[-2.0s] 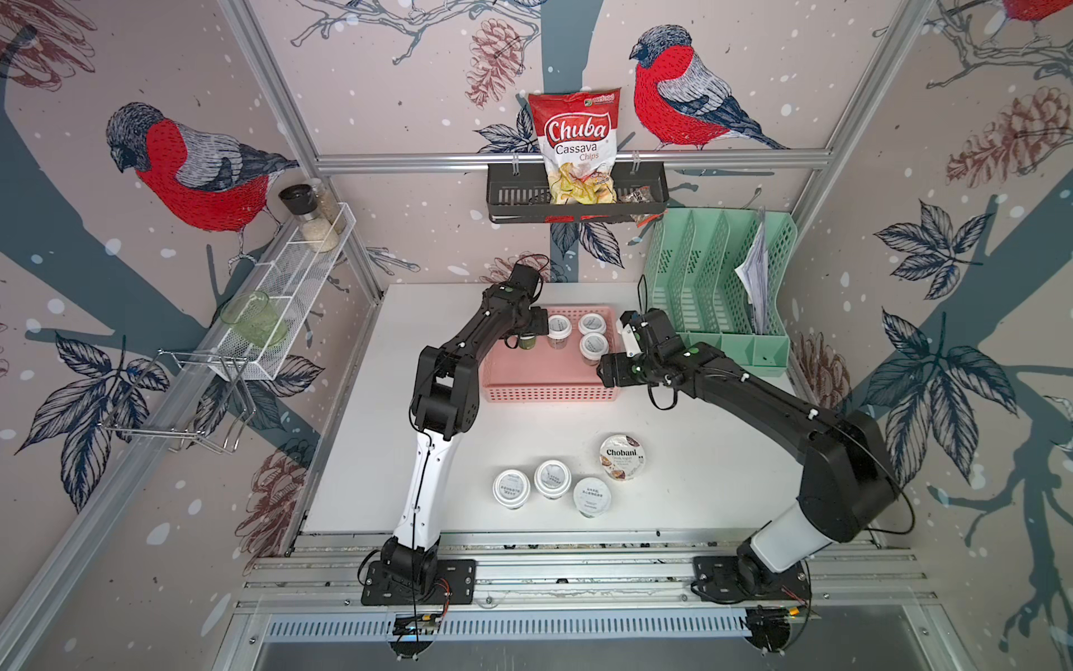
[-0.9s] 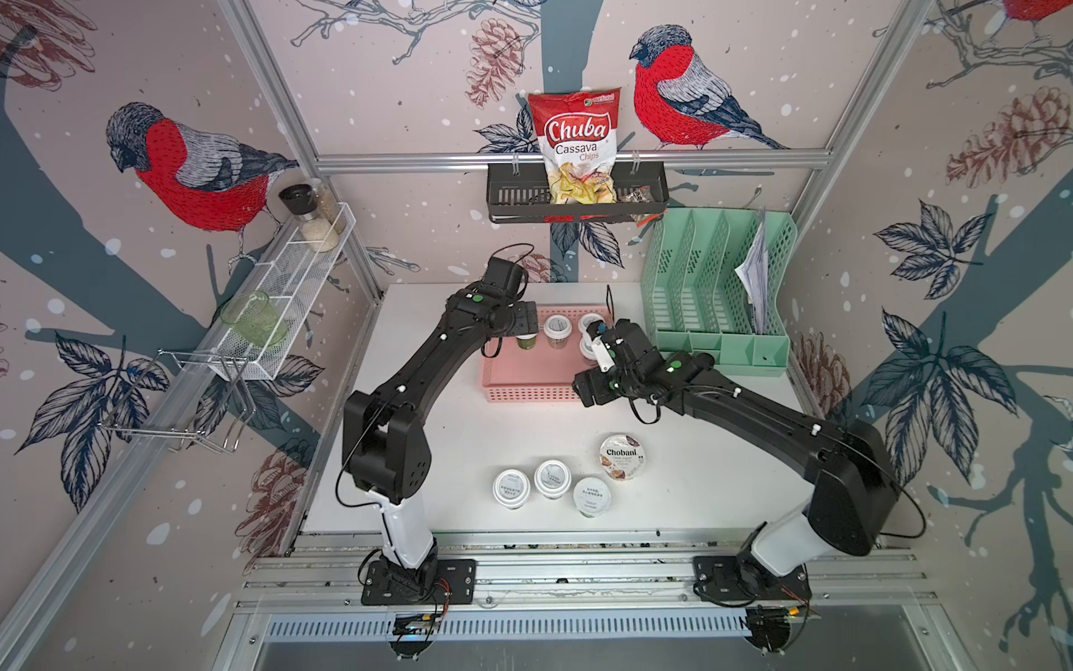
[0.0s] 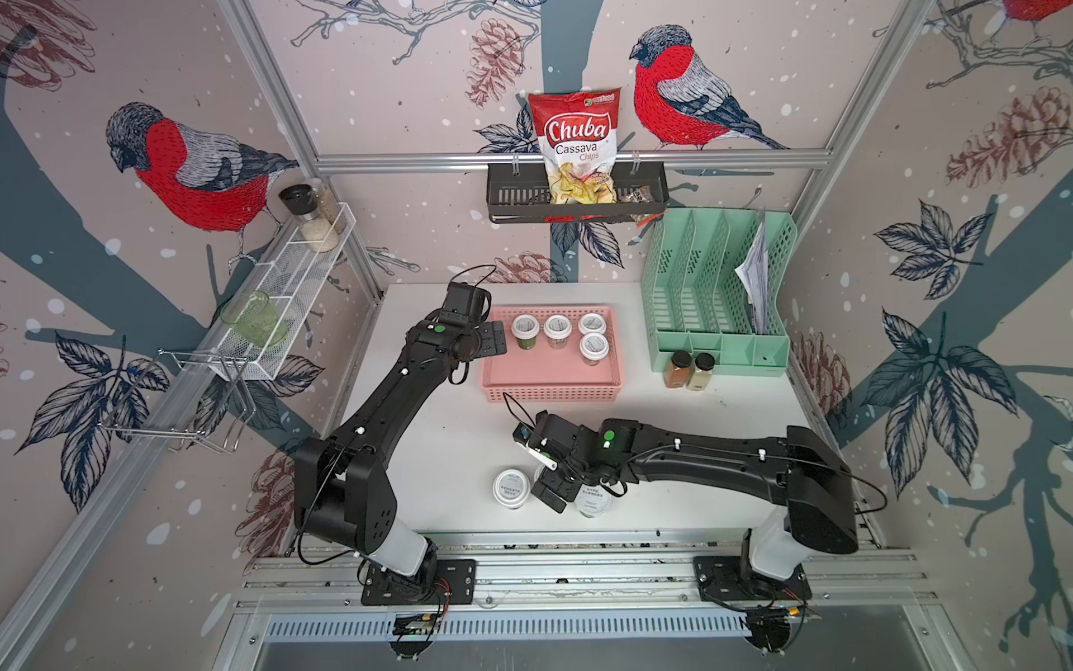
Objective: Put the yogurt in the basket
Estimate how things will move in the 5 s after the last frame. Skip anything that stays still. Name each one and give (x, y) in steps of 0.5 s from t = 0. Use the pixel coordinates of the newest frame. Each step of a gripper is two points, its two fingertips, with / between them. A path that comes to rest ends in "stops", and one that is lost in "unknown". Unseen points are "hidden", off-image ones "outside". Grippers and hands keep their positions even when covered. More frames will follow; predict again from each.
small white yogurt cup: (552, 480) (552, 480) (552, 480) (552, 480) hidden hidden (568, 351) stops
robot's left gripper: (457, 344)/(497, 338) (455, 348)/(495, 341) (455, 348)/(495, 342) (453, 348)/(494, 342) (445, 345)/(485, 336) (432, 351)/(473, 340) stops
robot's right gripper: (540, 493)/(563, 451) (544, 495)/(566, 457) (543, 496)/(561, 461) (542, 491)/(560, 459) (535, 471)/(554, 439) (533, 383)/(557, 359) (546, 347)/(571, 329) (548, 337)/(574, 321) (541, 383)/(567, 362) (506, 489)/(527, 445) (502, 506)/(520, 461)

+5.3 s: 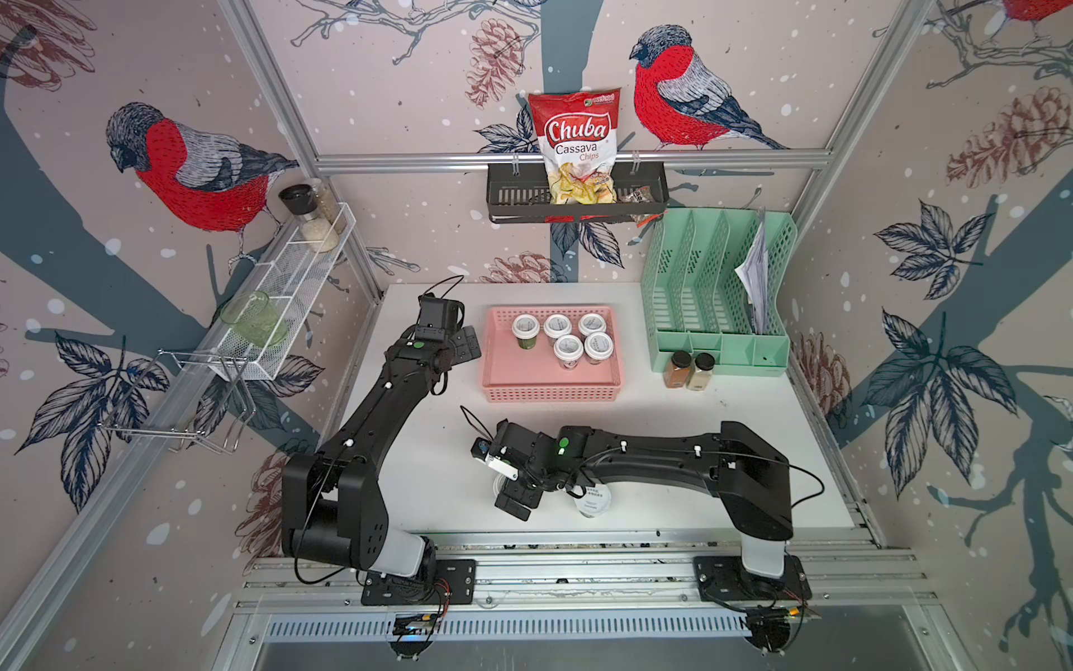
robot's left gripper: (429, 353)/(468, 342) (427, 352)/(467, 341) (425, 352)/(465, 341) (420, 352)/(460, 340) (420, 352)/(460, 340) (417, 352)/(457, 339) stops
robot's right gripper: (503, 505)/(521, 460) (503, 504)/(518, 466) (501, 499)/(516, 463) (504, 502)/(519, 466) (505, 498)/(518, 466) (503, 480)/(517, 451) (511, 364)/(532, 343) (520, 349)/(541, 331) (520, 359)/(540, 341) stops

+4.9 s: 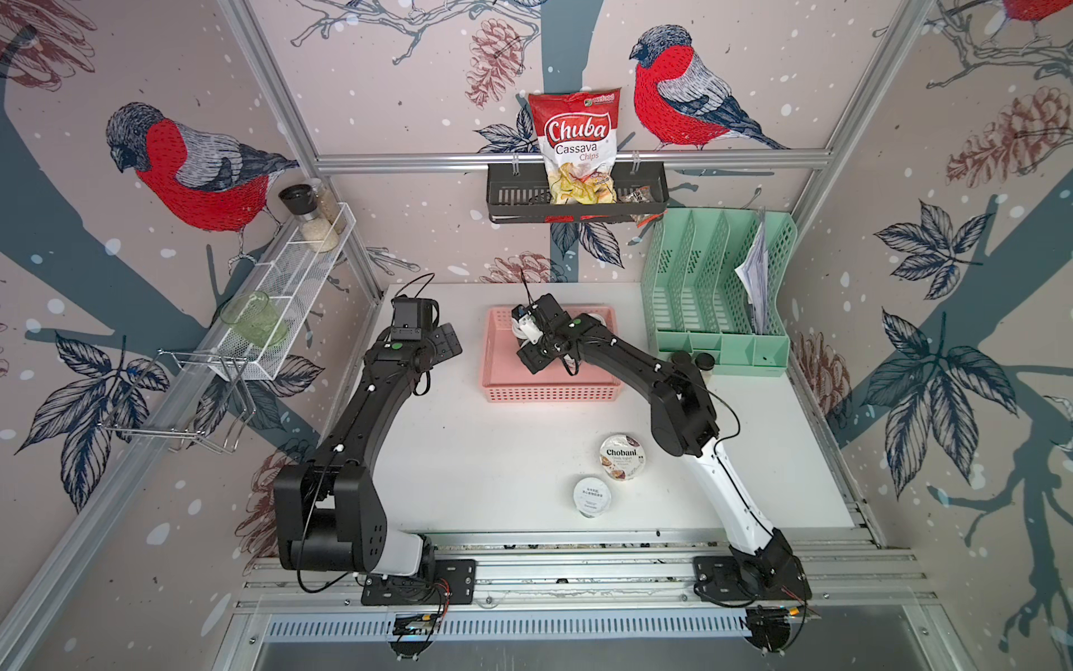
robot's left gripper: (410, 356)/(449, 340) (410, 356)/(449, 340) (410, 356)/(449, 340) (414, 354)/(451, 339) (433, 349)/(473, 339) stops
robot's right gripper: (522, 361)/(543, 344) (520, 360)/(541, 342) (517, 352)/(539, 332) (522, 333)/(548, 314) (595, 409)/(634, 392) (604, 451)/(643, 436) (606, 460)/(645, 445) (606, 463)/(644, 449) (607, 468)/(645, 455) (602, 467)/(640, 453) (605, 456)/(643, 443)

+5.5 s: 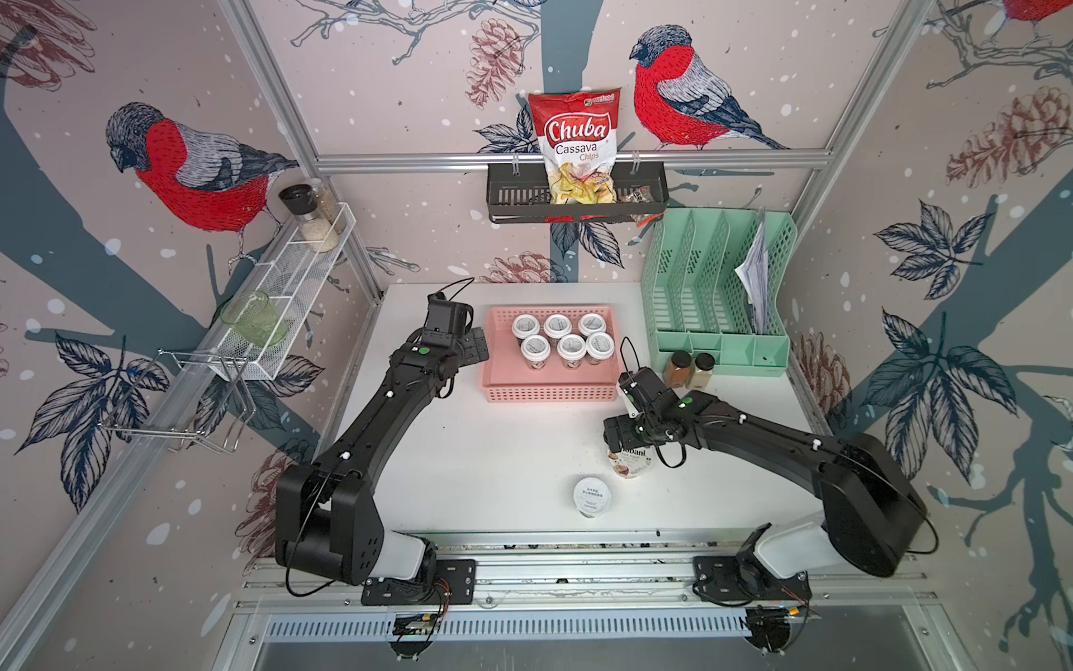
Chobani yogurt cup: (629, 455) (629, 455) (629, 455) (629, 455) (629, 455) (629, 457) (629, 458) (632, 450) (610, 398) (533, 369) (521, 367)
robot's left gripper: (437, 351)/(477, 342) (526, 370)/(554, 374) (592, 426)/(612, 434) (603, 442)/(620, 448) (606, 449)/(617, 452) (609, 451)/(618, 453) (612, 451)/(616, 452) (616, 441)/(618, 442) (594, 391)/(596, 391) (515, 369)/(518, 368) (491, 364)/(493, 363)
robot's right gripper: (605, 438)/(642, 430) (641, 410)/(675, 415) (652, 396)/(683, 403) (653, 393)/(684, 400) (653, 393)/(682, 400) (652, 395)/(681, 401) (650, 396)/(679, 403) (650, 397)/(679, 403) (666, 384)/(697, 393) (663, 386)/(692, 395) (660, 388)/(688, 396)

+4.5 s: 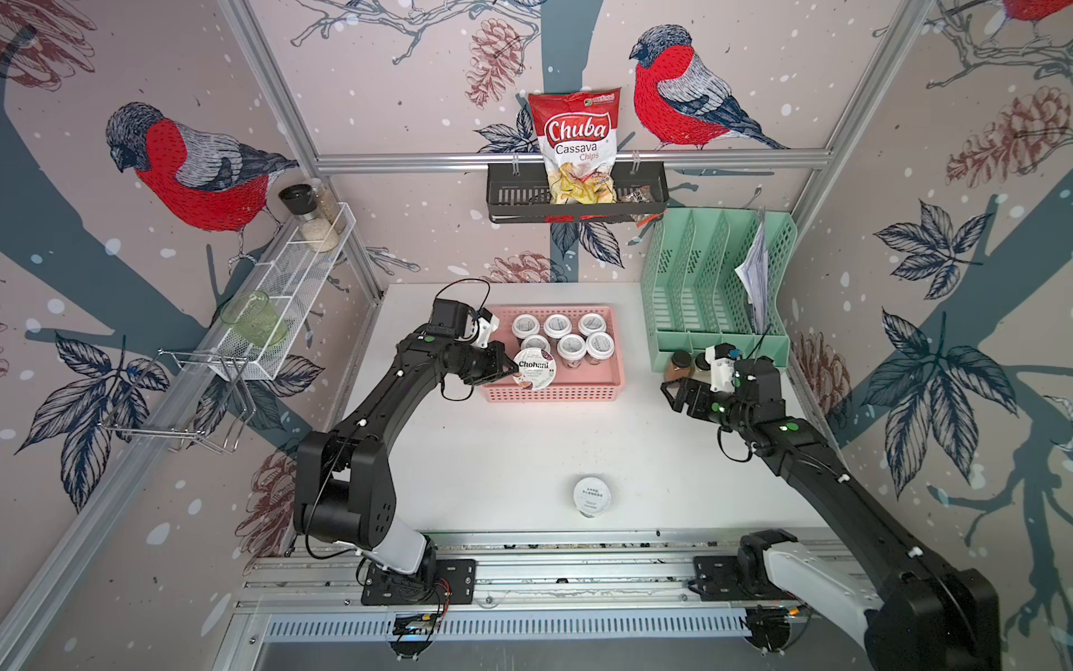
Chobani yogurt cup: (533, 369) (521, 367) (509, 365) (503, 365) stops
robot's left gripper: (515, 369)/(518, 368) (491, 364)/(493, 363) (490, 366)/(492, 365) (491, 366)/(493, 365) (492, 367)/(496, 366) (485, 369)/(504, 362) (482, 363)/(512, 352) (455, 347)/(489, 337) (444, 360)/(481, 352) stops
robot's right gripper: (663, 386)/(692, 395) (660, 388)/(688, 396) (659, 389)/(687, 397) (660, 389)/(687, 398) (660, 389)/(687, 397) (660, 388)/(687, 396) (660, 388)/(687, 397) (600, 427)/(636, 416) (577, 502)/(612, 472) stops

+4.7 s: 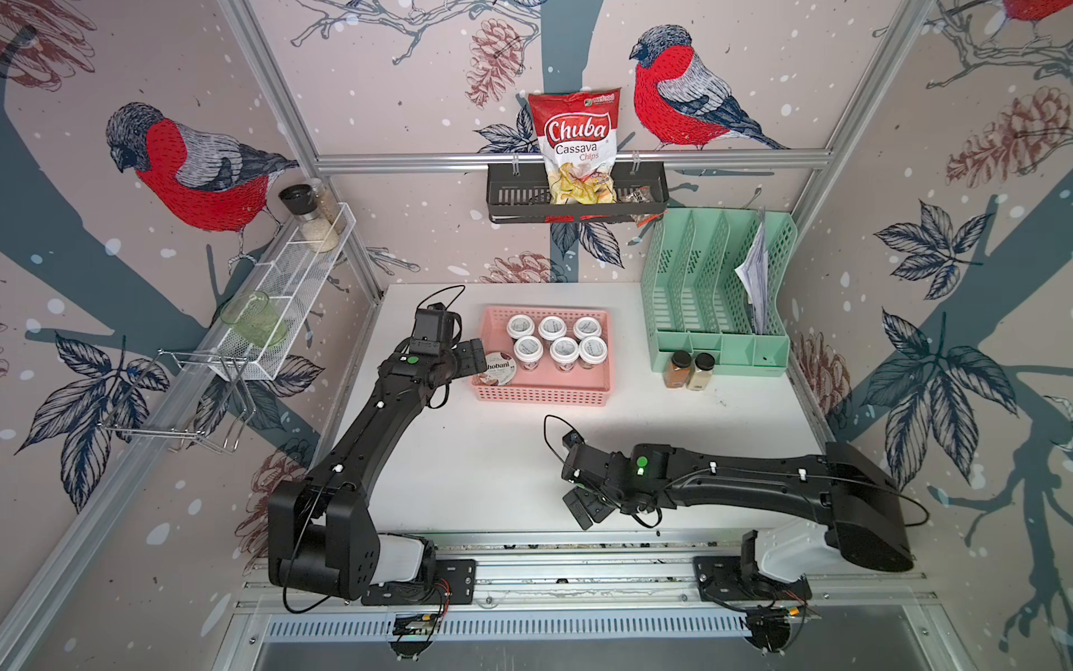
robot's right gripper: (573, 506)/(608, 476) (573, 507)/(605, 479) (576, 505)/(604, 480) (573, 481)/(602, 458) (563, 429)/(594, 408) (560, 471)/(587, 448) (558, 472)/(576, 458) (562, 473)/(575, 462) (569, 473)/(576, 467) stops

